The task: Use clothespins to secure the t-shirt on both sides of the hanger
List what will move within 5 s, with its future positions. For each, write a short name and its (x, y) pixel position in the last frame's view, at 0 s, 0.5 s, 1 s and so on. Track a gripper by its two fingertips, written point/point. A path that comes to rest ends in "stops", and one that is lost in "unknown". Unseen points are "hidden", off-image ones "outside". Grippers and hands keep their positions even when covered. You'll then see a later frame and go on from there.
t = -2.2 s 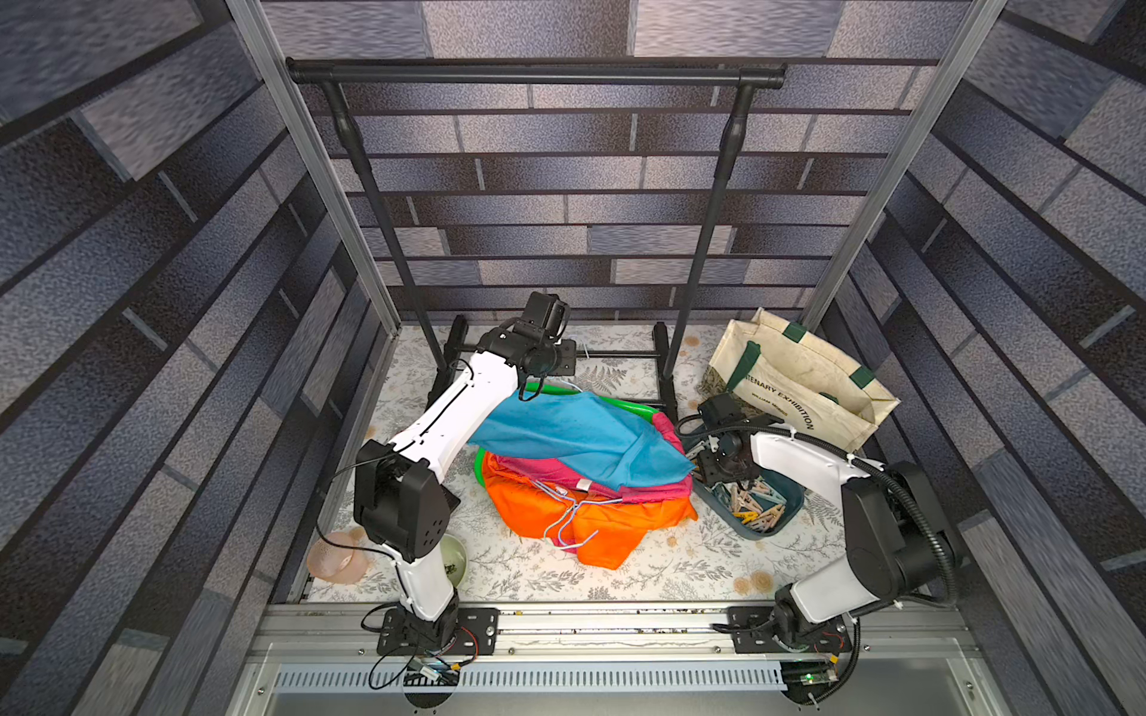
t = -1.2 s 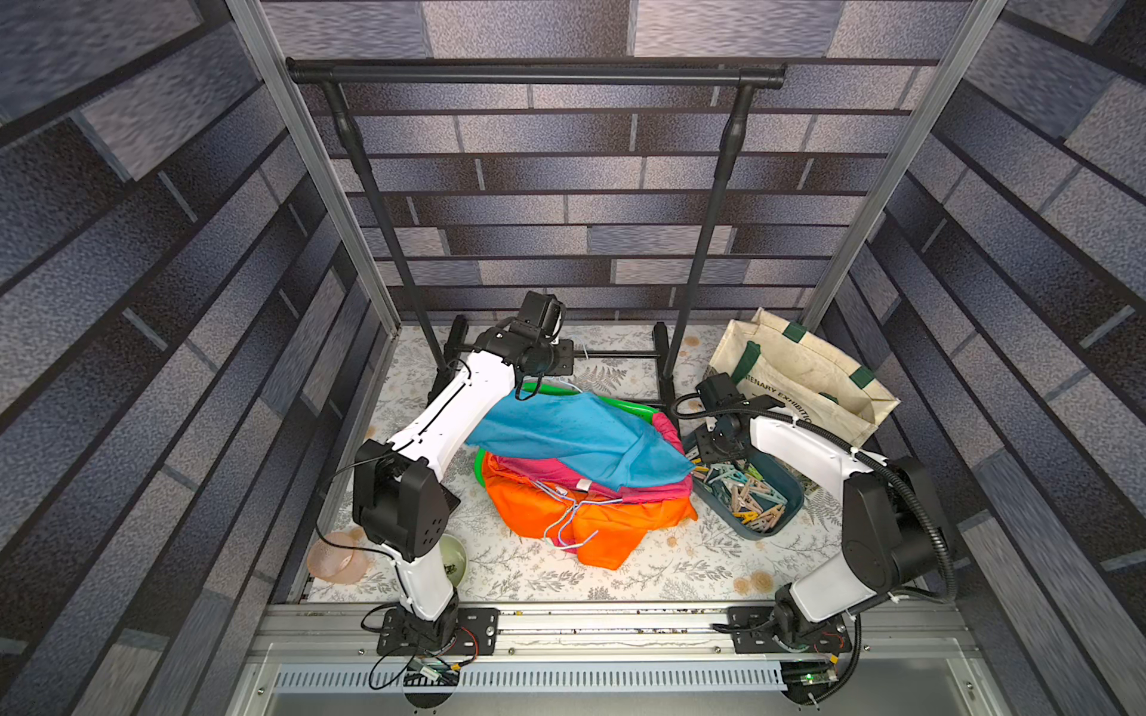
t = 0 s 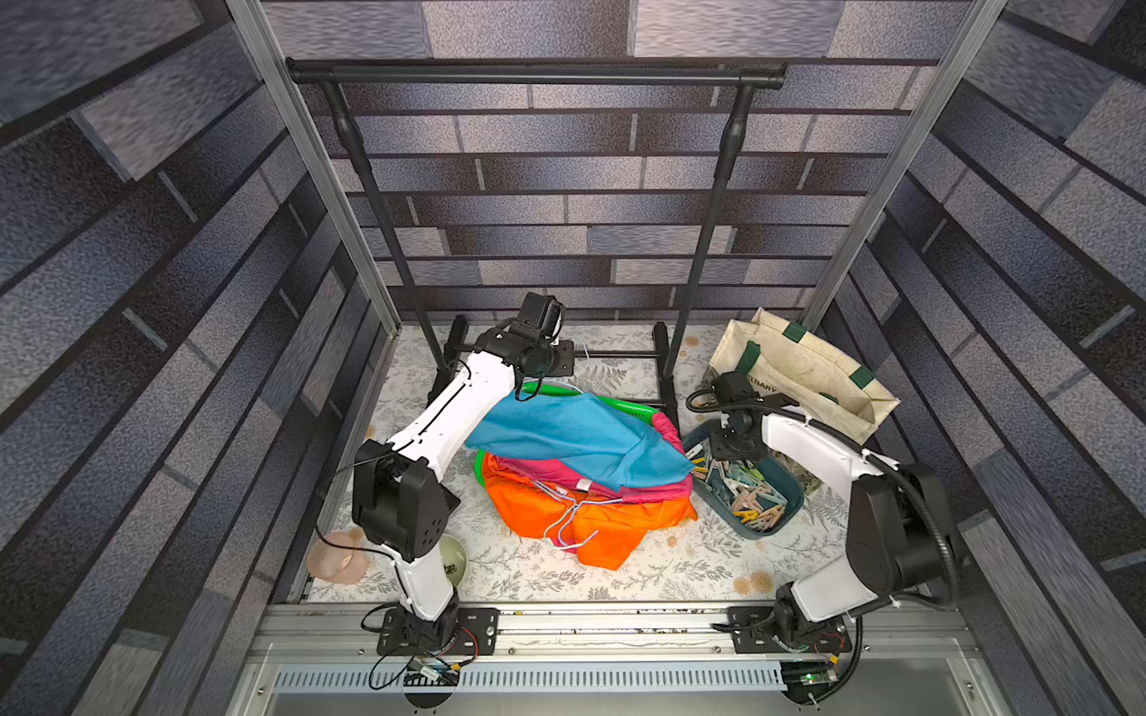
right gripper: (714, 460)/(731, 464) (714, 460)/(729, 464) (713, 460)/(727, 464) (719, 463)/(732, 469) (729, 474)/(741, 482) (726, 473)/(738, 480) (734, 482)/(746, 490) (735, 473)/(748, 481) (728, 452)/(742, 459) (733, 470)/(746, 478) (741, 489)/(754, 497)

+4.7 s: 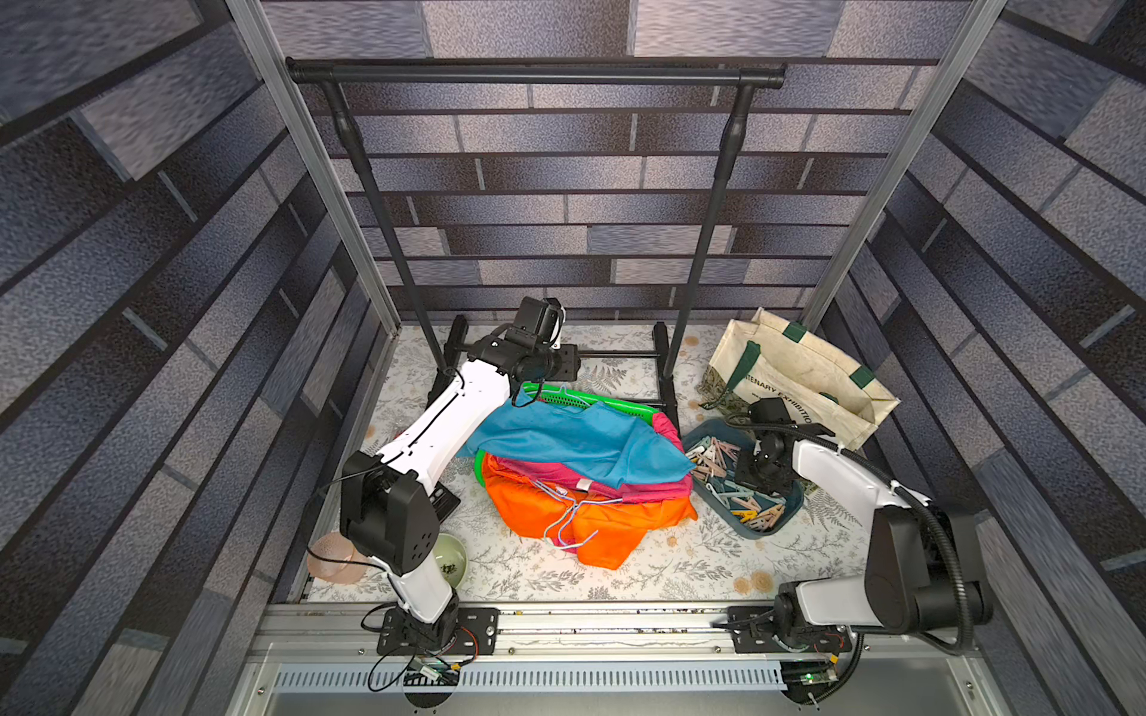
mint green clothespin: (741, 487) (741, 487) hidden (741, 487) hidden (741, 487) (741, 487) (717, 506) (690, 562) (691, 558) hidden
right gripper: (738, 480)/(750, 489) (743, 496)/(756, 503) (725, 489)/(738, 498) (741, 442)/(754, 451) (722, 475)/(734, 484) (727, 476)/(739, 485) (739, 473)/(751, 482) (714, 490)/(722, 499) (688, 541)/(701, 550) (691, 538)/(705, 546) (682, 571)/(701, 575)

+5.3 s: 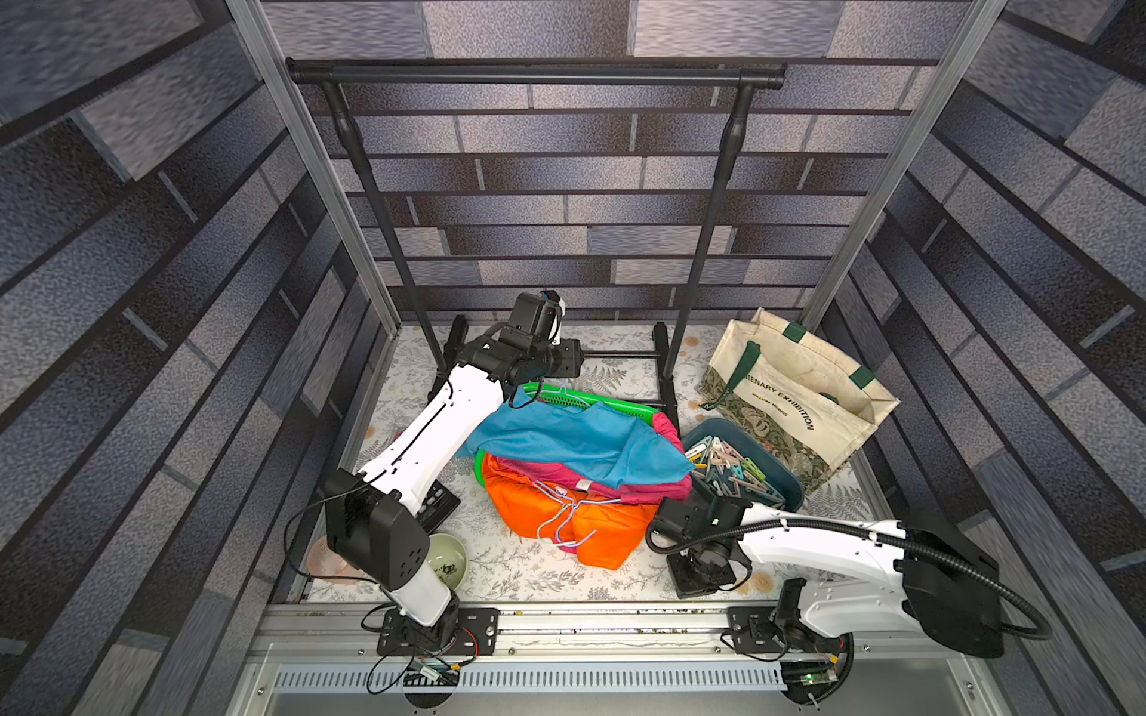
blue t-shirt: (575, 442) (574, 440) (573, 437) (573, 437) (573, 437) (573, 436) (573, 435) (569, 430) (565, 425) (569, 419) (577, 402)
white wire hanger: (566, 392) (566, 392) (566, 392) (566, 392) (566, 392) (566, 392) (566, 392) (561, 383) (557, 371) (552, 360) (544, 337)
mint green clothespin: hidden hidden (693, 560) hidden hidden hidden (680, 485) (681, 469) (673, 402) (655, 358) (653, 343)
left gripper: (578, 367)/(578, 374) (578, 367)/(578, 374) (578, 368)/(578, 375) (578, 369)/(578, 376) (588, 354)/(588, 372) (583, 357)/(583, 373) (572, 368)/(572, 377) (567, 359)/(567, 367) (567, 346)/(567, 354) (557, 333)/(556, 343) (542, 302)/(540, 314)
right gripper: (677, 589)/(698, 591) (674, 566)/(696, 567) (680, 555)/(701, 556) (684, 560)/(698, 561) (700, 544)/(708, 548) (694, 513)/(700, 519) (678, 477)/(683, 484) (678, 457)/(683, 465) (670, 393)/(676, 403) (653, 353)/(658, 363) (651, 338)/(656, 349)

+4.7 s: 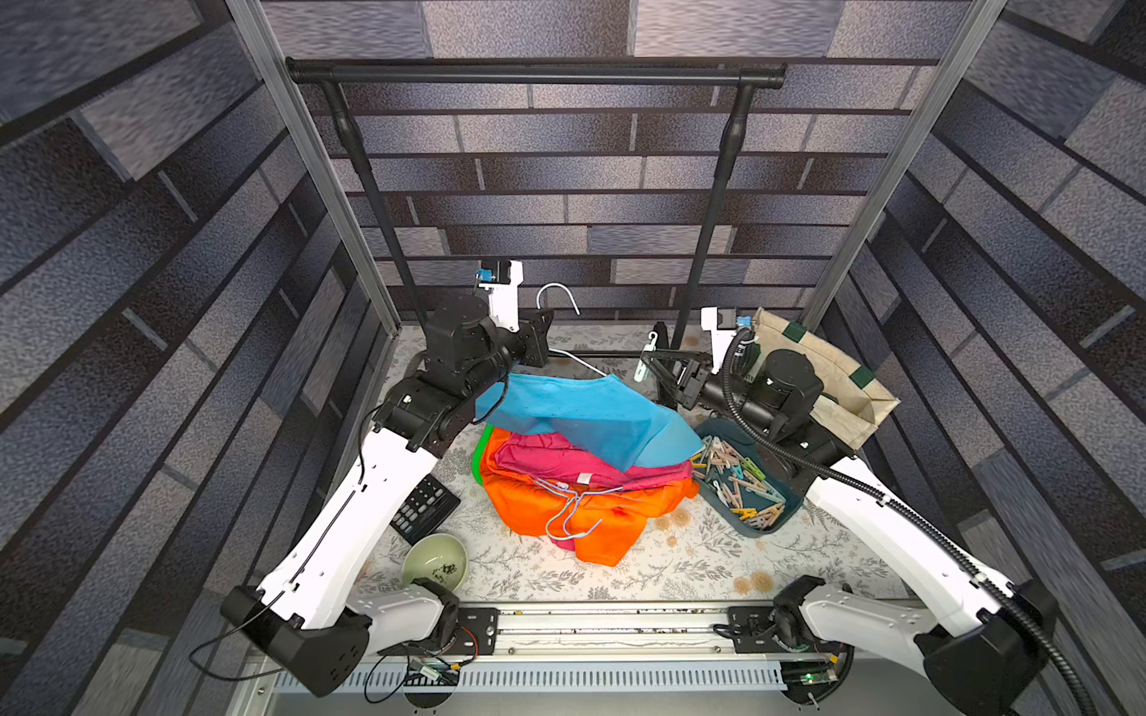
blue t-shirt: (573, 415) (580, 390) (579, 377) (574, 371) (569, 365) (550, 369) (540, 367) (539, 387) (537, 400) stops
white wire hanger: (548, 354) (540, 322) (530, 306) (519, 298) (508, 290) (499, 290) (493, 288) (499, 296) (500, 306) (501, 309) (504, 315)
mint green clothespin: (645, 360) (659, 328) (653, 307) (635, 293) (618, 279) (598, 273) (566, 260) (533, 259) (534, 268) (538, 273) (542, 280)
left gripper: (546, 324)/(544, 335) (538, 284)/(536, 296) (524, 267)/(524, 279) (507, 261)/(509, 273) (491, 256)/(494, 267) (483, 252)/(488, 263) (477, 249)/(484, 260) (480, 255)/(487, 265) (480, 265)/(487, 275) stops
right gripper: (643, 354)/(648, 365) (658, 324)/(663, 336) (671, 321)/(676, 337) (683, 333)/(687, 354) (695, 345)/(698, 371) (703, 416)/(712, 431) (708, 473)/(722, 480) (706, 474)/(720, 480) (703, 466)/(718, 470) (702, 455)/(718, 457) (716, 456)/(730, 460)

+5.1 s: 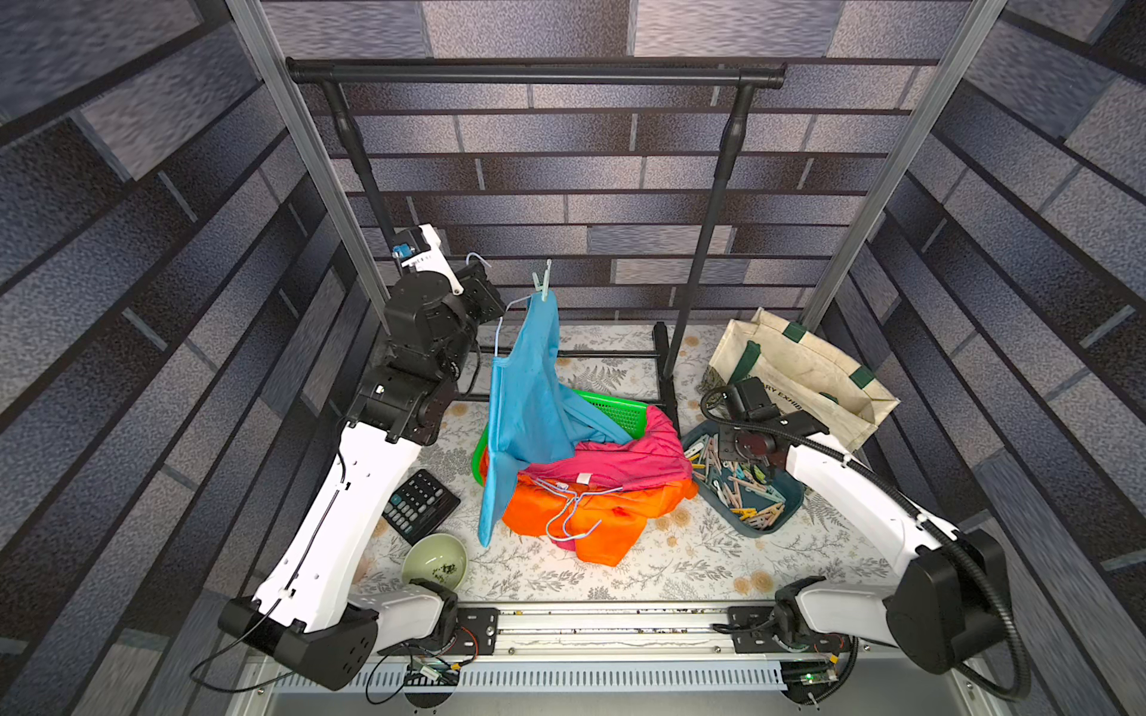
blue t-shirt: (537, 408) (536, 411) (539, 415) (545, 420) (546, 421) (546, 422) (546, 422) stops
white wire hanger: (505, 317) (500, 320) (502, 324) (506, 334) (507, 339) (508, 342) (508, 345) (514, 346) (520, 348) stops
mint green clothespin: (543, 281) (535, 283) (533, 285) (527, 294) (525, 297) (522, 299) (520, 300) hidden hidden hidden hidden
peach clothespin: (731, 476) (699, 518) (693, 561) (693, 556) hidden hidden hidden hidden hidden (541, 374) (533, 380)
left gripper: (483, 272)/(491, 283) (477, 278)/(485, 289) (480, 283)/(487, 294) (489, 292)/(496, 303) (493, 296)/(500, 307) (496, 299)/(503, 310) (499, 302)/(506, 313) (505, 303)/(512, 313) (512, 304)/(519, 312) stops
right gripper: (720, 456)/(732, 462) (699, 504)/(707, 511) (693, 545)/(708, 553) (683, 543)/(701, 550) (682, 542)/(699, 548) (685, 541)/(698, 546) (687, 541)/(697, 545) (644, 494)/(652, 499) (590, 436)/(596, 443) (535, 378)/(541, 387) (528, 384)/(533, 393)

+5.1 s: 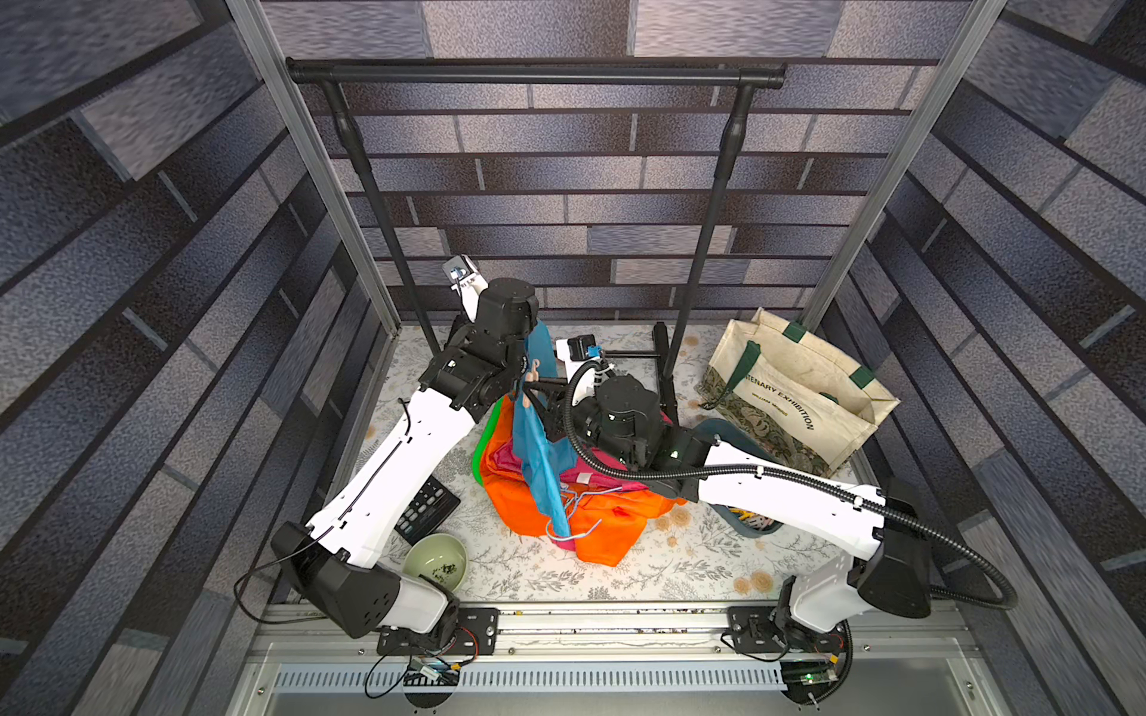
blue t-shirt: (544, 431) (544, 431) (546, 430) (539, 426) (541, 430) (550, 411) (557, 395) (564, 394) (557, 385) (575, 376) (616, 342)
white wire hanger: (526, 351) (526, 351) (525, 345) (536, 354) (539, 374) (533, 354) (535, 324) (541, 304) (541, 301) (568, 286) (625, 251)
mint green clothespin: hidden hidden (539, 306) (601, 334) (642, 378) (608, 334) (552, 286) (501, 270) (494, 267) hidden (591, 224)
peach clothespin: (532, 381) (526, 392) (532, 390) (487, 407) (446, 419) (470, 415) (527, 393) (578, 362) (585, 354) (609, 337) (668, 294)
left gripper: (521, 304)/(528, 311) (521, 304)/(528, 311) (519, 297)/(526, 304) (539, 301)/(540, 311) (554, 320)/(550, 330) (539, 299)/(540, 309) (531, 271)/(536, 279) (532, 254)/(539, 258) (532, 252)/(539, 256) (562, 226)/(580, 226) (526, 279)/(525, 333)
right gripper: (526, 385)/(532, 394) (518, 399)/(525, 408) (537, 431)/(555, 464) (625, 406)/(616, 430) (659, 403)/(652, 427) (631, 399)/(622, 425) (597, 401)/(593, 421) (580, 406)/(584, 421) (587, 383)/(595, 408) (607, 374)/(614, 388) (663, 329)/(668, 338)

